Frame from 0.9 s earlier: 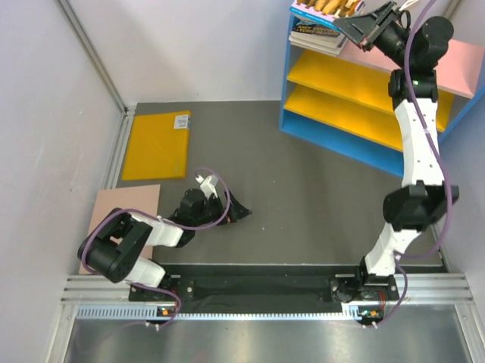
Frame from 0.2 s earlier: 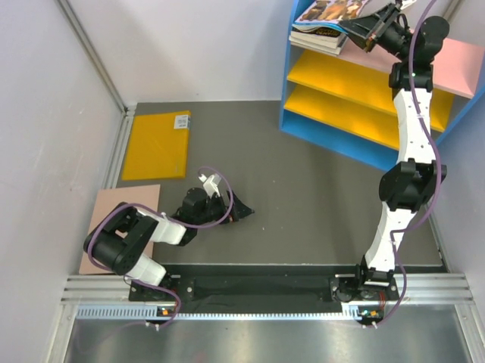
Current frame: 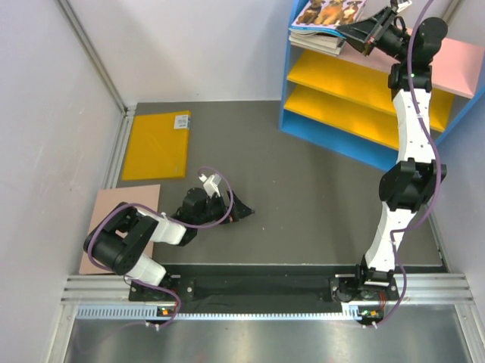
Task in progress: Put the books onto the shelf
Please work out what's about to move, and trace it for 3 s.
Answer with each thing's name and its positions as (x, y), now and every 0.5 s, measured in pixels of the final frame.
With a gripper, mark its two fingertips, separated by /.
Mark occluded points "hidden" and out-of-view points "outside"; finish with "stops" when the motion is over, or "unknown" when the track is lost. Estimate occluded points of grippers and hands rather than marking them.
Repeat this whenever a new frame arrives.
robot's left gripper: (241, 214)/(254, 211) (241, 214)/(254, 211) (241, 215)/(254, 212) (242, 215)/(255, 212) (242, 215)/(255, 212) (241, 213)/(256, 211) (225, 200)/(245, 199)
robot's right gripper: (336, 29)/(336, 29) (336, 30)/(335, 32) (337, 28)/(337, 28) (340, 23)/(336, 35) (349, 28)/(346, 45) (351, 72)/(369, 82) (355, 172)/(381, 182)

